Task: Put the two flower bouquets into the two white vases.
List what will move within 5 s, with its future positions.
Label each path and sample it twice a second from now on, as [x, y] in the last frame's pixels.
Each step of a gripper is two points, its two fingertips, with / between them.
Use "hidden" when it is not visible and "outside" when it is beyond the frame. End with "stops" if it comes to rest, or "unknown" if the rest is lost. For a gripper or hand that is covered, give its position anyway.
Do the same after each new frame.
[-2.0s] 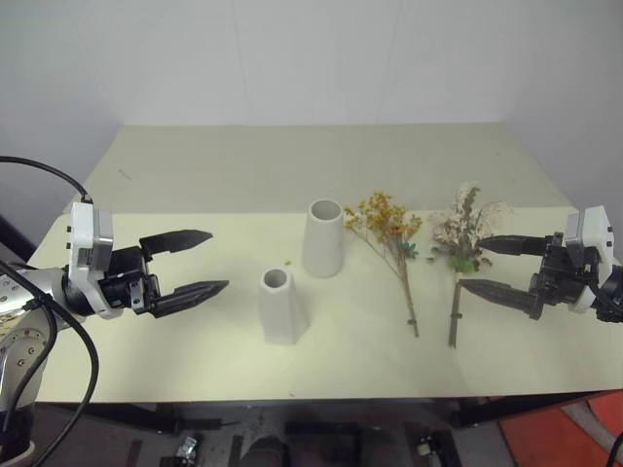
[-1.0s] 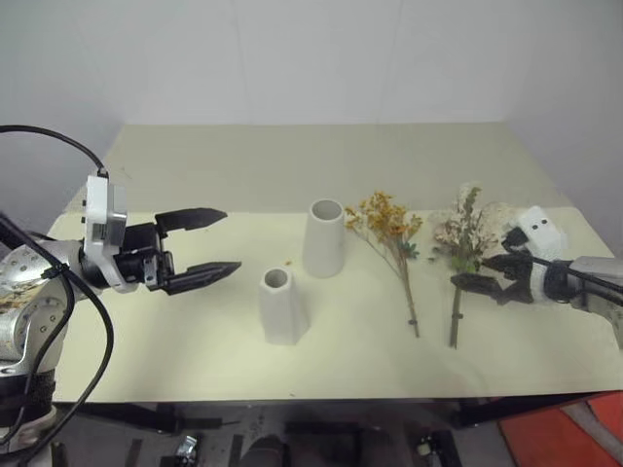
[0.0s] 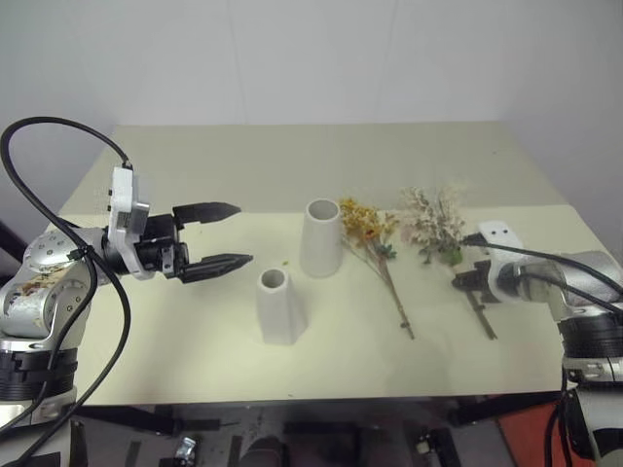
white and pink flower bouquet: [442, 243] [490, 112] [422, 49] [362, 53] [328, 71] [310, 88] [294, 121] [287, 131] [292, 133] stops
left gripper: [241, 209]/[253, 257] [228, 198]/[248, 237] [221, 191]/[243, 230] [218, 192]/[241, 231] [216, 193]/[240, 232] [215, 193]/[238, 233] [218, 194]/[240, 235] [222, 196]/[242, 237] [219, 204]/[236, 248] [216, 206]/[233, 252] [220, 218]/[230, 269]
right gripper: [458, 277]/[452, 283] [462, 186]/[459, 197] [392, 110]/[386, 110] [338, 115]/[332, 116] [312, 144]/[306, 146] [301, 177]/[295, 180] [341, 192]/[321, 210] [385, 209]/[360, 239] [395, 244]/[373, 267] [393, 275]/[369, 296] [392, 276]/[386, 281]

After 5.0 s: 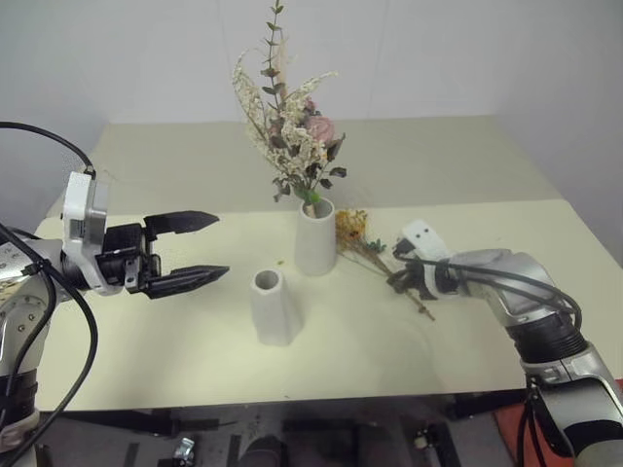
yellow flower bouquet: [368, 251] [435, 139] [420, 84] [322, 83] [273, 86] [255, 92] [231, 101] [206, 110] [187, 117] [178, 161] [178, 158]
left gripper: [220, 218]/[230, 269] [201, 229]/[209, 278] [197, 235]/[208, 286] [201, 240]/[209, 293] [203, 245]/[210, 297] [203, 245]/[211, 298] [200, 247]/[209, 300] [196, 249]/[206, 302] [193, 250]/[204, 304] [192, 243]/[202, 297] [205, 253]/[214, 305]
right gripper: [392, 276]/[386, 281] [436, 197]/[431, 200] [395, 151]/[389, 153] [311, 165]/[306, 170] [275, 175]/[271, 180] [263, 188]/[258, 193] [253, 201]/[249, 205] [244, 213]/[239, 218] [237, 223]/[232, 230] [252, 221]/[234, 257] [296, 218]/[279, 253]

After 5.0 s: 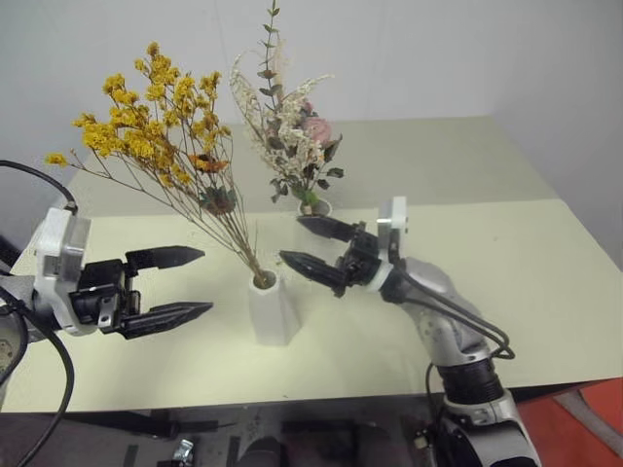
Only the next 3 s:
yellow flower bouquet: [178, 158] [181, 156] [179, 156] [208, 159] [216, 199] [255, 216] [255, 216]
left gripper: [205, 253]/[214, 305] [242, 238]/[256, 280] [260, 234]/[265, 278] [274, 239]/[274, 288] [277, 255]/[274, 304] [244, 262]/[247, 309] [222, 257]/[229, 303]
right gripper: [296, 218]/[279, 253] [337, 204]/[316, 238] [365, 228]/[356, 270] [366, 230]/[357, 271] [364, 231]/[355, 271] [375, 231]/[366, 271] [400, 233]/[391, 271]

